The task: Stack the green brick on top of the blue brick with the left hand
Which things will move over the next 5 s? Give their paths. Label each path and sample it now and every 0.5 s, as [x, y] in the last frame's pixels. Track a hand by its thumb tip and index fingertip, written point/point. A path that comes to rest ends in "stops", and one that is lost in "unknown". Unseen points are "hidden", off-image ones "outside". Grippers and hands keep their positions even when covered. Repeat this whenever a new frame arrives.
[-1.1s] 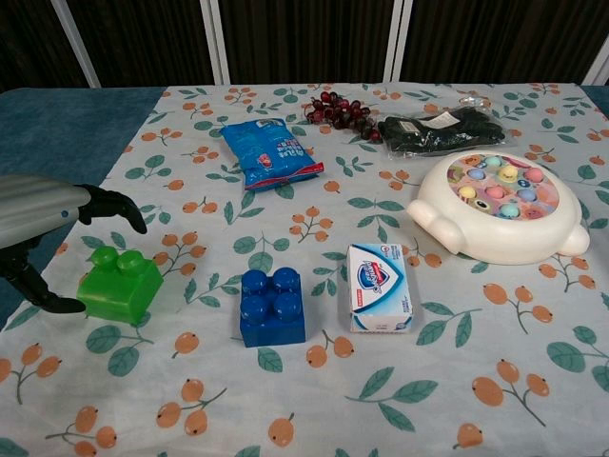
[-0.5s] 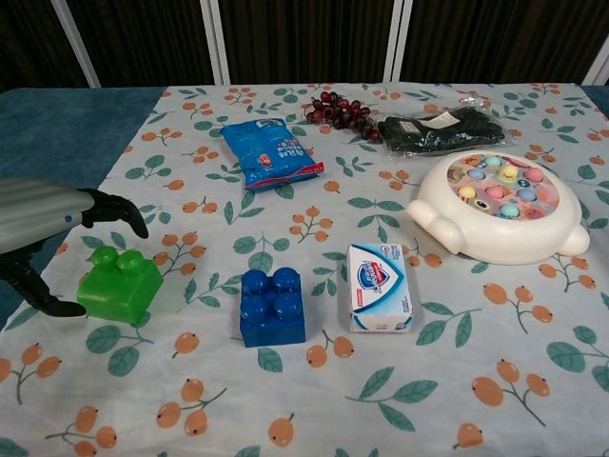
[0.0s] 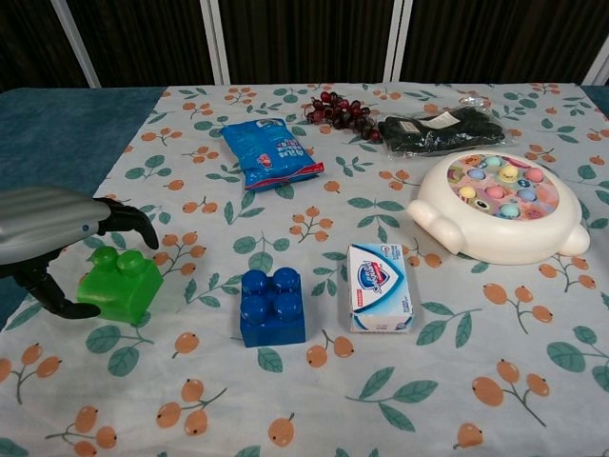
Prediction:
green brick: [120, 286] [120, 286] [132, 277] [166, 239] [217, 221] [241, 235] [254, 245] [265, 247] [268, 253] [265, 264] [265, 263]
left robot hand: [99, 311]/[156, 248] [115, 316]/[161, 266] [133, 306]/[171, 253] [170, 270]/[205, 213] [229, 250]/[255, 193] [257, 263]/[275, 204] [272, 271]/[284, 213] [285, 269]/[293, 213] [286, 277]/[295, 222] [283, 289]/[296, 234] [281, 288]/[297, 228]

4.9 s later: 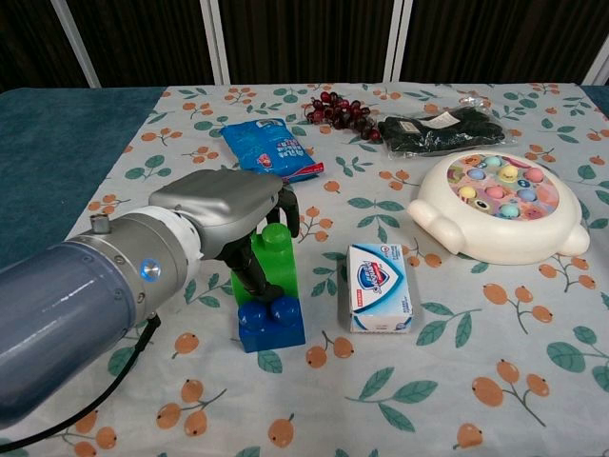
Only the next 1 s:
green brick: [265, 266] [266, 252] [265, 248]
blue brick: [270, 313] [265, 299] [265, 278]
left robot hand: [283, 291]/[295, 236] [272, 274]/[306, 193] [235, 248]/[285, 134]

